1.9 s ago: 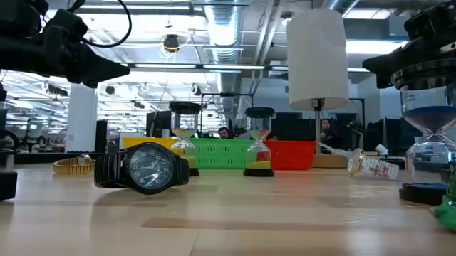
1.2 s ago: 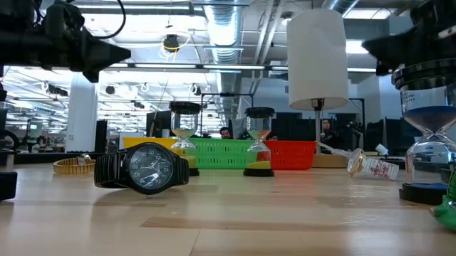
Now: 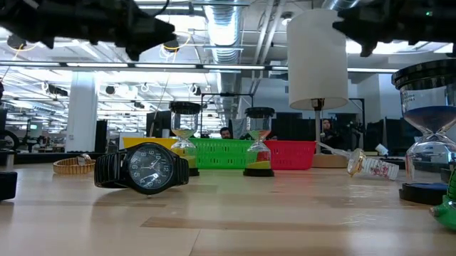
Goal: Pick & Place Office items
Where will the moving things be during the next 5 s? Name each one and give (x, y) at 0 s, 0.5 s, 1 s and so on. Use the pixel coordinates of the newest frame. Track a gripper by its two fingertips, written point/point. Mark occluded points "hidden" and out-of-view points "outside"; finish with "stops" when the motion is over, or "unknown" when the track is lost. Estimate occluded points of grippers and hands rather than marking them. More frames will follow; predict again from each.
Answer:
small black box: (3, 186) (3, 186) (3, 186) (3, 186) (3, 186) (3, 186) (3, 186) (3, 186) (38, 145) (73, 105) (121, 78)
robot's left gripper: (176, 35)/(176, 29) (179, 29)/(177, 21) (192, 28)/(190, 18) (136, 67)/(139, 54) outside/(3, 59) outside outside outside outside (6, 147)/(38, 137) (123, 79)/(138, 72)
robot's right gripper: (335, 18)/(331, 27) (316, 52)/(314, 58) (302, 68)/(301, 72) (298, 87)/(299, 91) (294, 109)/(294, 110) (283, 96)/(284, 97) stops

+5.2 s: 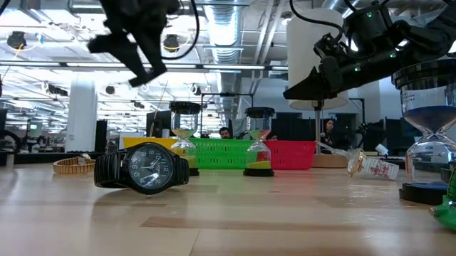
small black box: (147, 75) (142, 122) (158, 132) hidden hidden hidden hidden hidden hidden hidden hidden
robot's left gripper: (146, 80)/(158, 74) (139, 120)/(150, 120) (158, 128)/(167, 128) (160, 131)/(166, 134) (162, 130)/(168, 132) (163, 134)/(168, 138) (161, 143)/(165, 147) (162, 139)/(169, 144) (166, 130)/(174, 135) (184, 79)/(189, 75) (194, 47)/(189, 34)
robot's right gripper: (283, 95)/(284, 97) (283, 97)/(284, 98) (285, 101)/(286, 102) (285, 101)/(286, 104) (285, 101)/(286, 104) (285, 102)/(286, 104) (285, 104)/(287, 106) (280, 93)/(281, 95) (274, 82)/(276, 86) stops

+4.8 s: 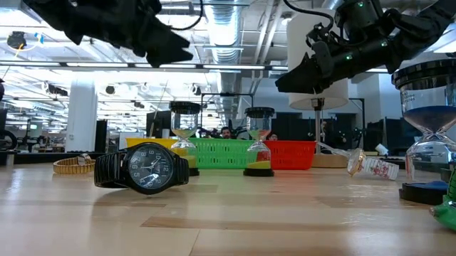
robot's left gripper: (192, 57)/(189, 47) (199, 44)/(190, 30) (207, 73)/(200, 62) (207, 85)/(200, 71) (205, 83)/(196, 68) (204, 96)/(202, 84) (200, 101)/(198, 89) (195, 107)/(193, 97) (192, 119)/(189, 112) (198, 115)/(195, 108) (198, 115)/(195, 108)

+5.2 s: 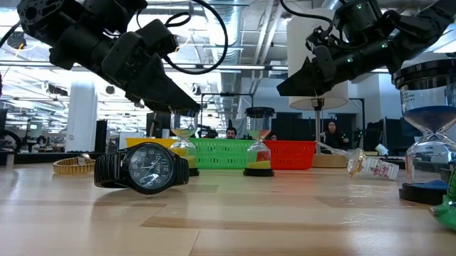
hourglass with yellow sand: (185, 139) (195, 128) (210, 118) (212, 97) (203, 112) (202, 139) (203, 144) stops
robot's left gripper: (198, 115)/(195, 108) (208, 101)/(206, 98) (219, 93)/(224, 90) (216, 76)/(221, 73) (207, 95)/(214, 95) (202, 119)/(211, 120) (202, 120)/(212, 120) (203, 111)/(214, 110) (209, 71)/(218, 65) stops
robot's right gripper: (277, 89)/(279, 94) (277, 89)/(279, 94) (277, 89)/(279, 94) (277, 90)/(279, 94) (277, 90)/(279, 94) (277, 90)/(279, 94) (277, 89)/(279, 94) (277, 90)/(279, 94) (277, 90)/(279, 95) (306, 108)/(299, 111) (366, 134)/(358, 141)

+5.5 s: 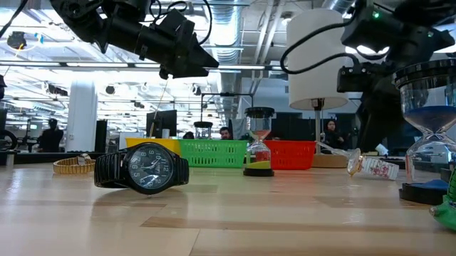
small clear bottle with white label: (373, 166) (375, 167) (377, 167) (370, 167) (352, 161) (316, 125) (289, 117) hidden hidden hidden hidden
robot's right gripper: (363, 152)/(359, 152) (361, 151)/(358, 152) (375, 181)/(369, 177) (364, 175)/(361, 173) (342, 167)/(342, 167) (305, 113)/(305, 113) (279, 106)/(280, 106) (274, 142)/(274, 141) (269, 148)/(271, 145) (267, 150)/(272, 143) (265, 141)/(269, 134)

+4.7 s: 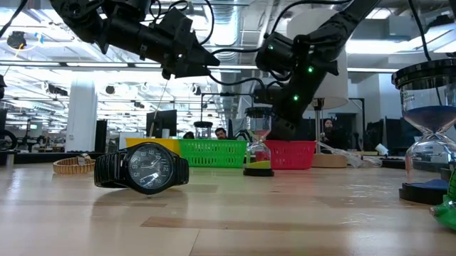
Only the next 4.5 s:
robot's right gripper: (266, 150)/(271, 141) (267, 139)/(270, 131) (281, 130)/(281, 123) (302, 80)/(301, 80) (324, 43)/(307, 51) (272, 69)/(267, 77) (307, 19)/(294, 25) (303, 50)/(295, 58) (283, 70)/(276, 75) (264, 84)/(251, 91)

